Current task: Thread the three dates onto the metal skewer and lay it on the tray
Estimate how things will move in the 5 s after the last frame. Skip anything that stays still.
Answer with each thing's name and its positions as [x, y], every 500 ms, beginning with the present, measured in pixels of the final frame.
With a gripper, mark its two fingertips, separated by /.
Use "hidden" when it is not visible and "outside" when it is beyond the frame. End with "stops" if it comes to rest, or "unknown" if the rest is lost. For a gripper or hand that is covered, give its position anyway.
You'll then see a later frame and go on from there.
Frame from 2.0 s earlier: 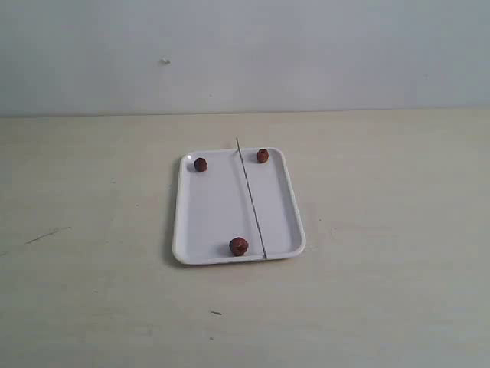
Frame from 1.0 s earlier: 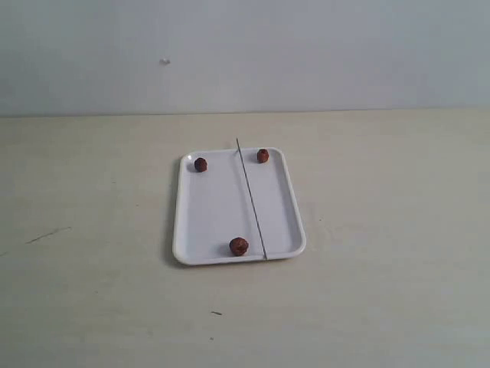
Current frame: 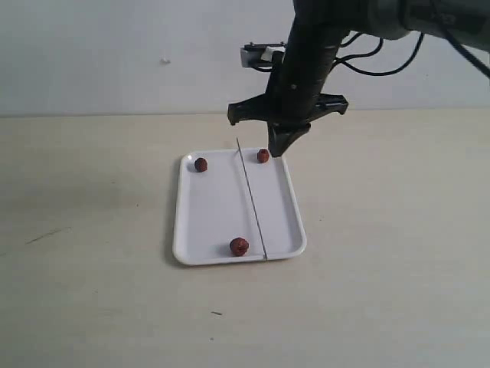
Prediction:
thin metal skewer: [251, 199] [251, 199] [251, 199] [251, 199] [251, 199] [250, 180] [265, 111] [325, 127] [364, 177] [361, 174] [359, 170]
robot's left gripper: outside outside outside outside outside outside outside outside outside outside [12, 75]/[18, 74]
robot's right gripper: [275, 156]/[275, 156] [242, 187]/[270, 182] [242, 201]/[270, 194] [242, 201]/[270, 195] [241, 205]/[261, 202] [249, 194]/[250, 194] [258, 100]/[260, 100] [320, 135]/[321, 134] [355, 182]/[357, 182] [353, 180]/[355, 180] [351, 176]/[352, 175]

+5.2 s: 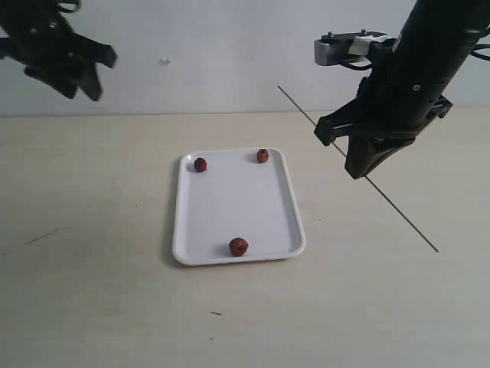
thin metal skewer: [358, 169] [356, 167] [355, 166] [354, 165] [352, 169] [350, 174] [348, 178] stops
robot's left gripper: [74, 94]/[101, 97] [162, 118]/[186, 134] [192, 130]/[196, 157] [205, 153]/[197, 182] [210, 150]/[203, 179] [206, 151]/[200, 180] [210, 155]/[202, 184] [203, 159]/[196, 182] [203, 159]/[195, 183] [202, 163]/[196, 181] [202, 163]/[196, 179]
robot's right gripper: [350, 175]/[352, 175] [349, 174]/[351, 173] [349, 174]/[351, 173] [347, 172]/[349, 171] [342, 185]/[344, 184] stops

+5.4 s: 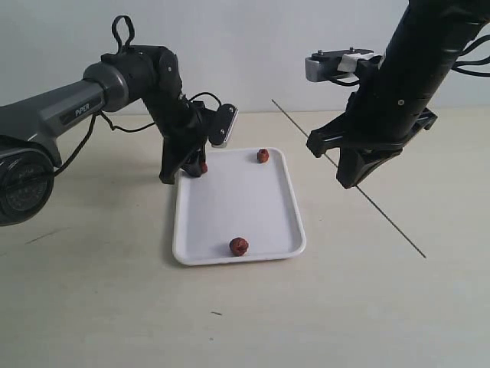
thin metal skewer: [348, 178] [347, 178] [308, 173] [289, 196] [279, 191] [271, 180] [271, 176] [268, 173] [263, 169] [254, 164] [251, 164]
dark red date: [201, 167] [209, 136] [218, 100] [234, 67] [237, 59] stops
robot's left gripper: [201, 164]/[197, 178] [208, 135]/[207, 148] [216, 104]/[221, 110] [236, 74]/[242, 64] [239, 65]/[245, 51] stops
robot's right gripper: [342, 184]/[343, 184] [341, 184]/[343, 184] [304, 182]/[306, 181] [284, 208]/[285, 208] [272, 203]/[273, 203] [263, 191]/[264, 191] [262, 188]/[264, 188] [262, 185]/[263, 185] [254, 182]/[255, 182] [245, 177]/[246, 177] [244, 175]/[245, 175]

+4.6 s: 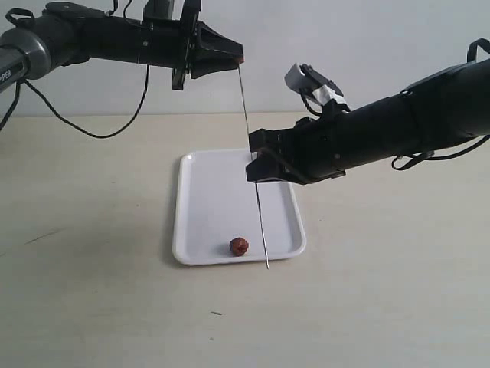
thin metal skewer: [253, 163] [251, 164] [254, 163] [251, 165] [253, 163] [255, 161] [258, 155] [264, 147] [272, 138] [273, 130] [294, 143]
dark red date: [238, 58] [238, 59] [238, 59] [238, 59] [240, 59] [246, 67] [256, 71] [268, 74] [275, 82] [271, 82] [289, 94]
robot's left gripper: [240, 63]/[245, 51] [240, 64]/[245, 52] [240, 64]/[245, 52] [240, 64]/[245, 52] [242, 64]/[246, 53] [254, 69]/[260, 59] [253, 78]/[259, 68] [273, 80]/[280, 70] [277, 89]/[285, 81] [276, 101]/[293, 83] [248, 85]/[262, 62]
robot's right gripper: [245, 176]/[246, 176] [242, 176]/[243, 176] [245, 176]/[247, 177] [243, 178]/[244, 178] [244, 176]/[246, 176] [240, 172]/[241, 172] [252, 167]/[253, 167] [252, 156]/[254, 156] [264, 145]/[266, 146] [263, 141]/[265, 142] [273, 156]/[274, 156]

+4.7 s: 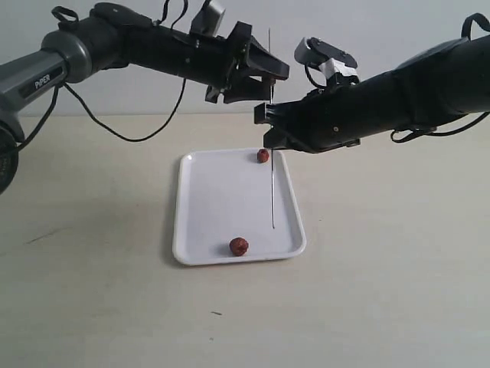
thin metal skewer: [272, 128] [310, 153] [333, 167] [333, 166] [333, 166] [333, 166] [333, 167] [332, 170] stops
dark red date: [269, 80] [302, 104] [322, 117] [322, 117] [322, 117] [322, 117] [321, 117] [320, 119] stops
robot's left gripper: [275, 94]/[292, 73] [236, 99]/[253, 85] [249, 146]/[274, 162] [257, 141]/[285, 153] [269, 134]/[302, 138] [261, 133]/[294, 132] [254, 147]/[286, 146] [252, 157]/[283, 155] [251, 155]/[279, 153] [252, 158]/[277, 156] [256, 158]/[271, 157]
robot's right gripper: [263, 142]/[264, 143] [296, 172]/[297, 173] [328, 177]/[329, 177] [328, 176]/[329, 176] [328, 176]/[329, 176] [328, 176]/[329, 176] [328, 175]/[329, 176] [327, 179]/[328, 179] stops

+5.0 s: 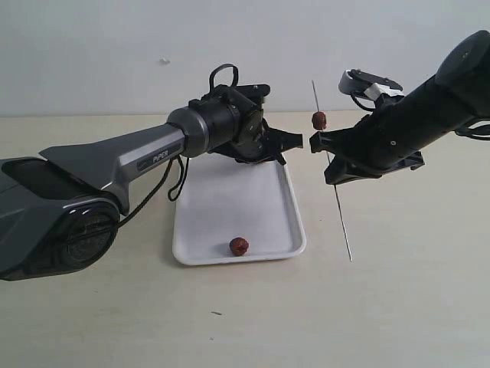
thin metal skewer: [332, 171] [334, 207] [337, 244] [332, 256] [323, 252] [314, 245] [311, 242] [311, 242] [310, 240] [311, 237] [312, 232]
dark red date: [319, 121] [316, 154] [314, 186] [307, 196] [298, 191] [290, 186] [286, 183] [286, 183] [286, 180] [289, 178] [292, 174]
dark red date: hidden hidden [282, 158] [279, 152] [274, 143] [274, 135] [274, 133] [272, 133] [273, 133] [279, 133] [286, 136]
robot's left gripper: [256, 158]/[271, 157] [259, 158]/[268, 157] [259, 154]/[269, 154] [269, 153]/[278, 151] [281, 141]/[289, 137] [272, 136]/[279, 130] [274, 136]/[281, 130] [270, 135]/[277, 130] [272, 136]/[279, 131] [279, 137]/[286, 133] [286, 139]/[293, 136]
robot's right gripper: [327, 180]/[328, 180] [327, 179]/[328, 179] [334, 220]/[336, 220] [311, 264]/[312, 264] [311, 258]/[312, 258] [306, 251]/[307, 251] [304, 249]/[305, 249] [304, 249]/[305, 249] [302, 246]/[303, 246] [302, 243]/[303, 243] [302, 236]/[303, 236]

